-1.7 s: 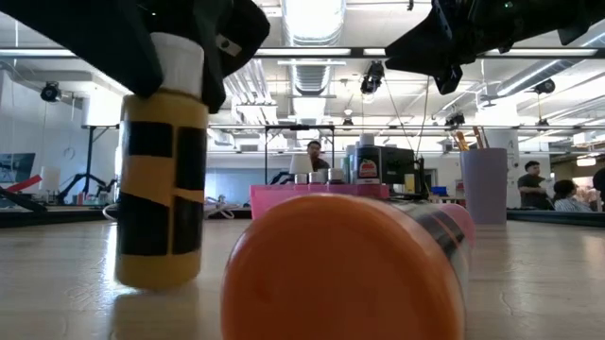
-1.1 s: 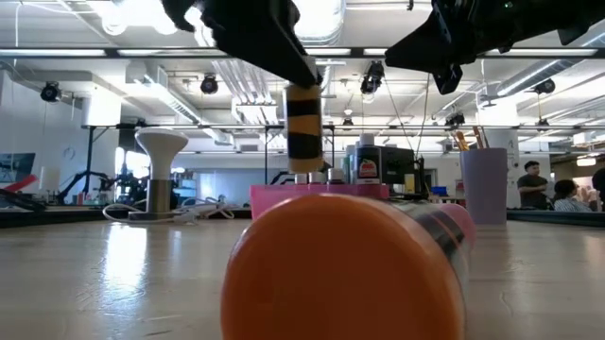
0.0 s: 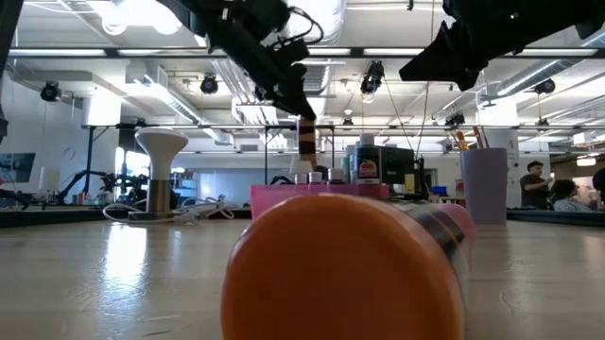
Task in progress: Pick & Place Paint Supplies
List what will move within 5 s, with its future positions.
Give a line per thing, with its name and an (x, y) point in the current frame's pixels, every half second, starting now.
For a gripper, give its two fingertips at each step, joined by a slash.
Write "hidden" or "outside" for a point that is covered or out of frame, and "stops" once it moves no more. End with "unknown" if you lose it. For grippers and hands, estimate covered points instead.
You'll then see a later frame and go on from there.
yellow paint bottle: (306, 136) (288, 162) (284, 179) (283, 195) stops
robot's left gripper: (310, 117)/(314, 117) (290, 144)/(294, 143) (286, 169)/(291, 168) (285, 182)/(290, 181) (284, 183)/(289, 183) (282, 184)/(289, 184) (284, 150)/(292, 148) (298, 100)/(303, 91) (290, 66)/(293, 52) (252, 74)/(253, 64) (221, 96)/(220, 95)
robot's right gripper: (399, 75)/(400, 78) (399, 79)/(404, 82) (403, 97)/(412, 99) (401, 98)/(411, 101) (402, 98)/(410, 101) (403, 98)/(409, 100) (405, 99)/(408, 100) (404, 99)/(408, 101) (385, 85)/(388, 93) (382, 58)/(384, 65) (441, 105)/(445, 109)

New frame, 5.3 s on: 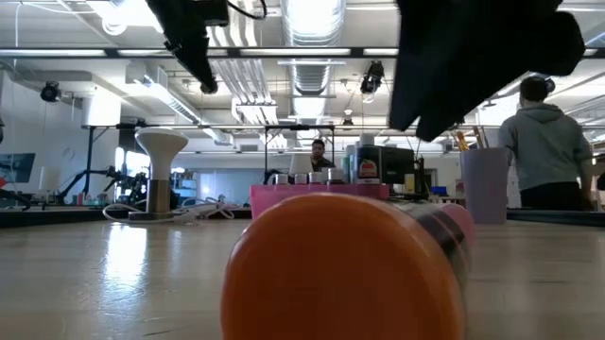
pink paint bottle: (431, 227) (431, 227) (431, 227) (434, 227) (433, 227) (435, 227) (414, 136) (393, 46) hidden hidden hidden
robot's left gripper: (213, 90)/(213, 89) (202, 91)/(203, 90) (202, 94)/(202, 93) (203, 93)/(203, 92) (202, 94)/(203, 93) (204, 106)/(205, 106) (216, 144)/(220, 142) (250, 118)/(254, 104) (261, 63)/(242, 42) (279, 30)/(248, 3) outside
robot's right gripper: (404, 123)/(424, 133) (378, 171)/(423, 181) (386, 213)/(436, 220) (417, 268)/(453, 261) (422, 261)/(446, 254) (420, 247)/(443, 242) (423, 237)/(444, 233) (393, 86)/(413, 98) outside outside outside

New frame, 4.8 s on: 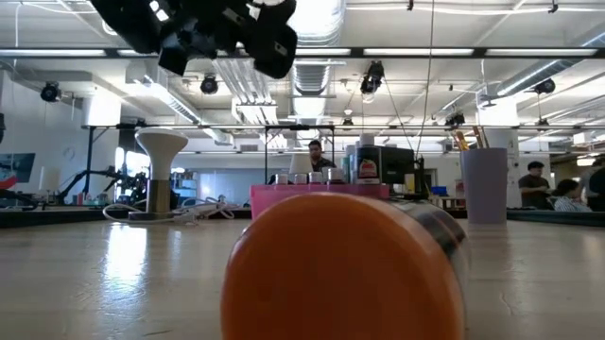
pink paint bottle: hidden hidden hidden hidden hidden hidden hidden hidden (354, 17) (310, 88) (301, 113)
robot's left gripper: (292, 8)/outside outside outside outside outside outside outside outside outside (301, 66)/(292, 67) (293, 90)/(290, 89)
robot's right gripper: outside outside outside outside outside outside outside outside outside/(375, 5) (436, 67)/(454, 75) (460, 82)/(473, 84)

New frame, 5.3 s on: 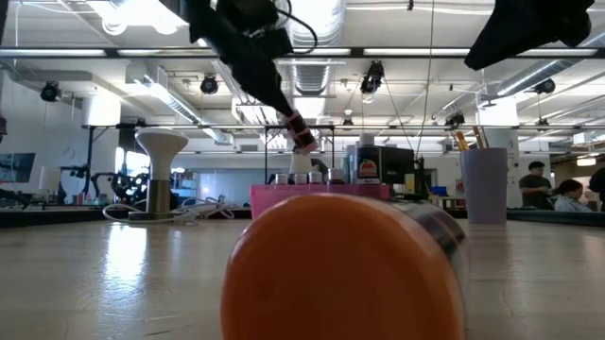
pink paint bottle: (298, 128) (302, 144) (291, 162) (286, 174) (289, 178) (292, 182) (293, 188) (293, 195) stops
robot's left gripper: (292, 112)/(290, 111) (297, 131)/(297, 130) (285, 149)/(286, 149) (282, 170)/(282, 171) (285, 172)/(285, 173) (289, 165)/(289, 165) (291, 180)/(292, 179) (291, 181)/(292, 180) (290, 181)/(291, 181) (294, 167)/(294, 167) (292, 132)/(294, 131)
robot's right gripper: (466, 68)/(470, 70) (483, 46)/(484, 48) (484, 38)/(487, 43) (482, 38)/(488, 47) (480, 36)/(489, 48) (479, 34)/(490, 50) (479, 34)/(490, 50) (480, 36)/(489, 48) (482, 38)/(488, 46) stops

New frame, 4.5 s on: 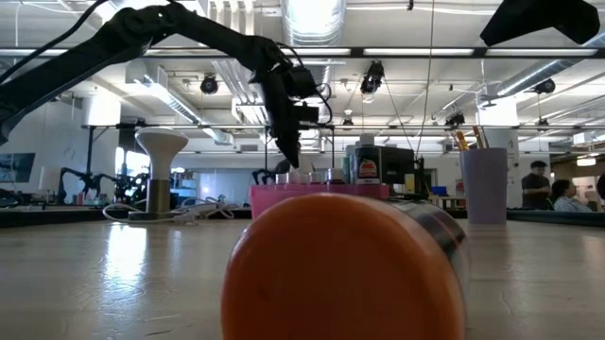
orange paint bottle: (352, 278) (352, 278) (352, 278) (352, 278) (352, 278) (352, 278) (352, 278) (352, 278) (352, 278) (354, 277) (368, 272)
robot's left gripper: (294, 167)/(294, 167) (292, 132)/(294, 131) (301, 120)/(301, 117) (280, 113)/(278, 107) (267, 42)/(260, 27) (190, 66)/(175, 45) (227, 62)/(220, 7) (277, 88)/(300, 27) (342, 168)/(418, 107) (322, 199)/(402, 148) (311, 301)/(412, 273)
robot's right gripper: (483, 40)/(486, 44) (484, 41)/(486, 43) (482, 39)/(487, 45) (481, 37)/(488, 47) (479, 34)/(489, 48) outside outside outside outside/(447, 6) (448, 8)/(447, 19) (439, 25)/(440, 32)

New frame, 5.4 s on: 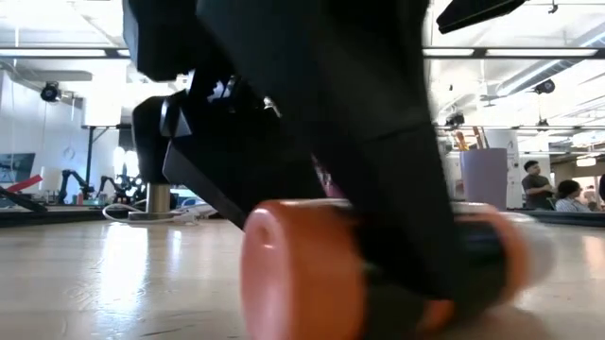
orange paint bottle: (389, 265) (367, 247) (348, 179) (292, 106) (277, 48) (289, 22) (302, 8) (310, 3) stops
robot's left gripper: outside (277, 334)/outside (313, 198)/(327, 205) (268, 131)/(275, 131) (273, 66)/(275, 49) (302, 14)/outside (315, 3)/outside outside outside outside (329, 8)/outside
robot's right gripper: (439, 26)/(441, 32) (438, 26)/(440, 32) (433, 21)/(437, 30) (432, 56)/(438, 64) (376, 20)/(385, 42) outside/(342, 25) outside/(326, 6) outside outside outside outside

